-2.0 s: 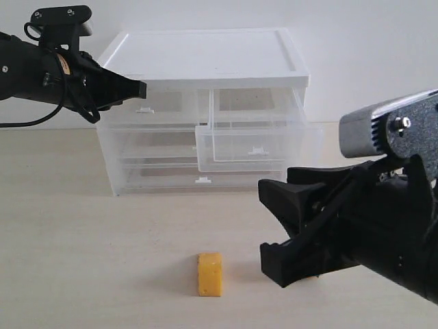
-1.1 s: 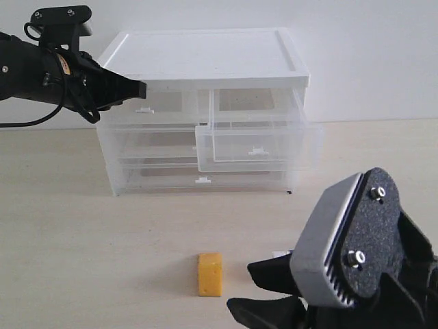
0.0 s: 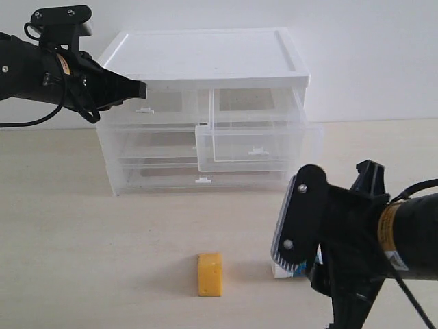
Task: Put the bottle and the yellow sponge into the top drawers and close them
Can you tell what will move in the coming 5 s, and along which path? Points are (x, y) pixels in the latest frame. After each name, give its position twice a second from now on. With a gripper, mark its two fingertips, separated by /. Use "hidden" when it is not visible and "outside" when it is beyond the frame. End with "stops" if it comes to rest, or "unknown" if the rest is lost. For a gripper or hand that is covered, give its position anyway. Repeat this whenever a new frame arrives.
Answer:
white bottle with teal label: (298, 267) hidden hidden (298, 267) (299, 267) (302, 258) (310, 221) (318, 181) (300, 147) (282, 114) (266, 103)
robot's right gripper: (307, 274)/(315, 227) (292, 291)/(288, 244) (298, 269)/(297, 227) (293, 281)/(291, 239) (287, 274)/(283, 235) (291, 280)/(288, 254) (301, 244)/(300, 215) (301, 185)/(306, 152) (279, 130)/(282, 98) (269, 117)/(269, 90) (257, 116)/(258, 90)

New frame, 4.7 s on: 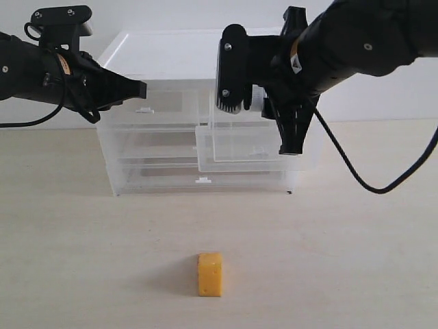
white bottle with teal label: (275, 100) (261, 102) (251, 112) (245, 130) (245, 130) (245, 130) (245, 130) (246, 127) (248, 115) hidden (249, 101)
small clear plastic drawer: (258, 134) (258, 134) (258, 134) (258, 134) (258, 134) (258, 134) (258, 134) (259, 132) (260, 122) (254, 113) (250, 107)
robot's right gripper: (267, 114)/(268, 88) (250, 115)/(252, 90) (243, 111)/(248, 80) (237, 106)/(252, 72) (273, 120)/(313, 109) (235, 153)/(278, 147) (246, 174)/(283, 164) (236, 167)/(271, 159) (241, 143)/(275, 138) (233, 109)/(267, 104) (227, 128)/(259, 122)

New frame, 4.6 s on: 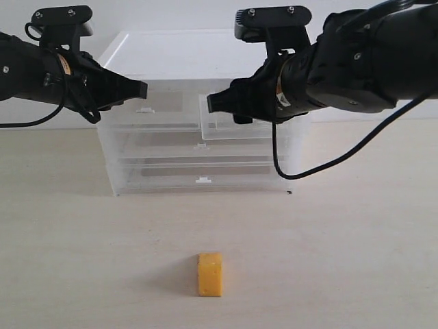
robot's right gripper: (233, 109)/(267, 104) (226, 125)/(258, 119) (233, 121)/(264, 117) (240, 127)/(268, 119) (268, 118)/(268, 118) (286, 97)/(286, 97) (266, 106)/(267, 106) (268, 103)/(268, 103) stops

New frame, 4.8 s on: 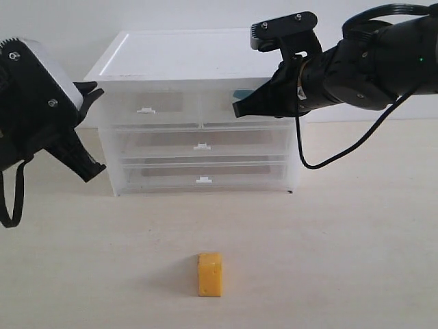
robot's left gripper: (95, 88)/(97, 90) (132, 82)/(133, 85) (136, 127)/(137, 129) (143, 131)/(145, 137) (131, 97)/(141, 124) (153, 103)/(159, 129) (141, 98)/(149, 123) (149, 93)/(156, 118) (165, 106)/(169, 126) (161, 105)/(166, 126) (141, 104)/(148, 126)

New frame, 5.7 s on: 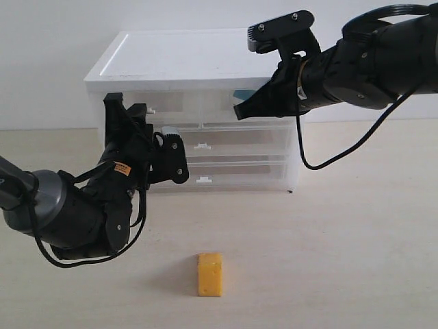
small clear plastic drawer: (150, 107) (150, 107) (150, 107) (150, 107) (149, 108) (144, 118) (140, 124) (140, 129) (138, 133) stops
robot's left gripper: (142, 106)/(148, 125) (152, 107)/(155, 119) (154, 107)/(156, 118) (155, 109)/(156, 112) (154, 112)/(155, 114) (154, 127)/(154, 130) (148, 137)/(149, 140) (150, 142)/(151, 145) (153, 146)/(153, 148) (148, 153)/(148, 156) (147, 152)/(149, 158)

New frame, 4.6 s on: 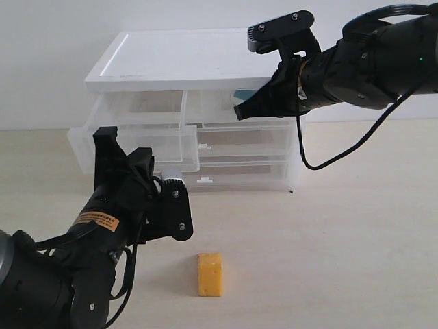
yellow sponge: (210, 274) (210, 274) (210, 274) (210, 274) (210, 274) (210, 274) (210, 274) (211, 274) (214, 275) (217, 254) (211, 187)
robot's left gripper: (148, 153)/(148, 156) (146, 149)/(150, 165) (148, 160)/(157, 187) (98, 155)/(128, 179) (40, 170)/(78, 185) outside/(38, 167) outside/(37, 166) stops
robot's right gripper: (269, 101)/(269, 101) (269, 101)/(269, 101) (269, 101)/(269, 101) (271, 102)/(271, 102) (270, 125)/(295, 116) (224, 183)/(253, 172) (193, 267)/(225, 259) (178, 281)/(218, 273) (192, 280)/(215, 274) (215, 270)/(236, 255) (211, 196)/(234, 180)

